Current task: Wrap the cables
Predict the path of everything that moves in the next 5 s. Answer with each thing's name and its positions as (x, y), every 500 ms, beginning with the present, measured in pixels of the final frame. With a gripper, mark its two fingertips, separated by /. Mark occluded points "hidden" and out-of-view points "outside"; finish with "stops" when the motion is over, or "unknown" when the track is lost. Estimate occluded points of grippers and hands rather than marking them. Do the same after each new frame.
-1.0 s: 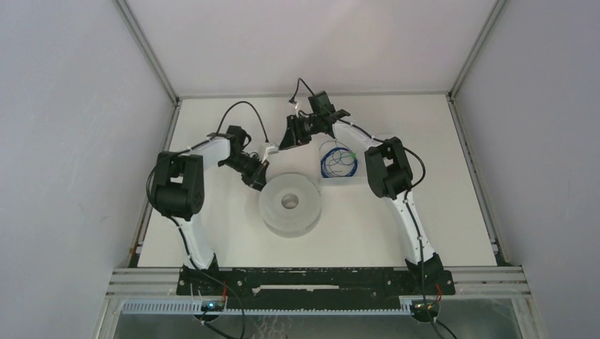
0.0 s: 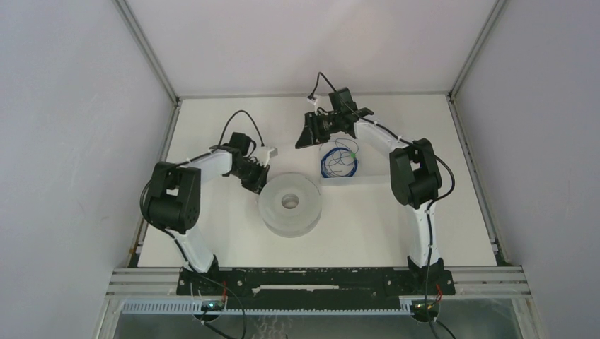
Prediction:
translucent white spool: (291, 204) (292, 205) (293, 206) (294, 207) (297, 207) (301, 207) (304, 207) stops
robot's left gripper: (267, 195)/(267, 195) (266, 193)/(268, 194) (262, 195)/(266, 198) (259, 200)/(263, 203) (262, 210)/(262, 211) (271, 211)/(271, 211) (278, 210)/(278, 210) (279, 210)/(280, 209) (262, 211)/(265, 211) (231, 176)/(237, 179) (205, 162)/(223, 168)
robot's right gripper: (296, 147)/(301, 146) (298, 150)/(302, 149) (298, 153)/(302, 152) (297, 153)/(302, 152) (296, 154)/(301, 153) (297, 157)/(301, 156) (296, 157)/(300, 156) (298, 161)/(302, 161) (304, 155)/(309, 152) (326, 149)/(340, 138) (355, 155)/(378, 142)

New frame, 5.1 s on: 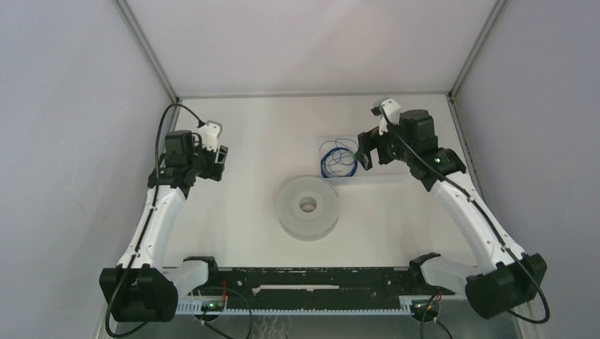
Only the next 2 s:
robot's left gripper: (203, 161)/(223, 167) (173, 146)/(204, 148) (171, 150)/(203, 150) (175, 153)/(207, 155) unknown
robot's right gripper: (357, 155)/(380, 142) (384, 148)/(413, 140) (392, 147)/(422, 140) (397, 145)/(428, 139) unknown

